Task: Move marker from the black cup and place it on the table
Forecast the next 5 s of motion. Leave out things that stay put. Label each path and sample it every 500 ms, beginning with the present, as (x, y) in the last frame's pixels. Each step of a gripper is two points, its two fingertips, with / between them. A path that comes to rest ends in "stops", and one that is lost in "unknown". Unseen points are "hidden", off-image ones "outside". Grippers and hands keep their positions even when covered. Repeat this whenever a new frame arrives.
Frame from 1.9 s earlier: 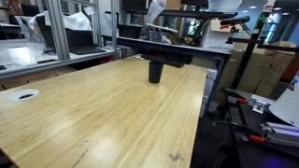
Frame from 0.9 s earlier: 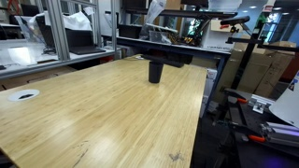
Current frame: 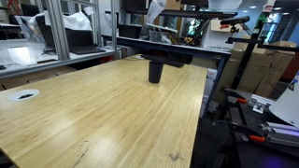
gripper: (201, 7)/(179, 1) (198, 7)/(176, 1) (191, 16)/(170, 11) (182, 27)/(163, 24) (176, 30)/(159, 27) (177, 29)/(160, 25) (173, 43)/(157, 41) (168, 50)/(153, 48) (164, 52)/(150, 50) (163, 55)/(151, 54) (160, 58)/(155, 58)

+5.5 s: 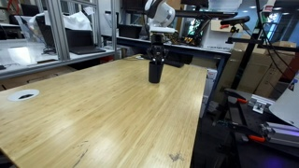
black and white marker: hidden hidden hidden hidden (156, 70) (155, 57) (155, 42) (146, 50) (144, 63) (145, 73) (147, 81)
gripper: (161, 66)/(157, 66) (160, 66)/(155, 66) (159, 67)/(154, 67) (160, 70)/(157, 70) (159, 68)/(156, 68) (158, 58)/(155, 58) (158, 40)/(155, 40) (150, 47)/(146, 47) (148, 63)/(144, 63) (151, 65)/(147, 66) (157, 64)/(146, 65)

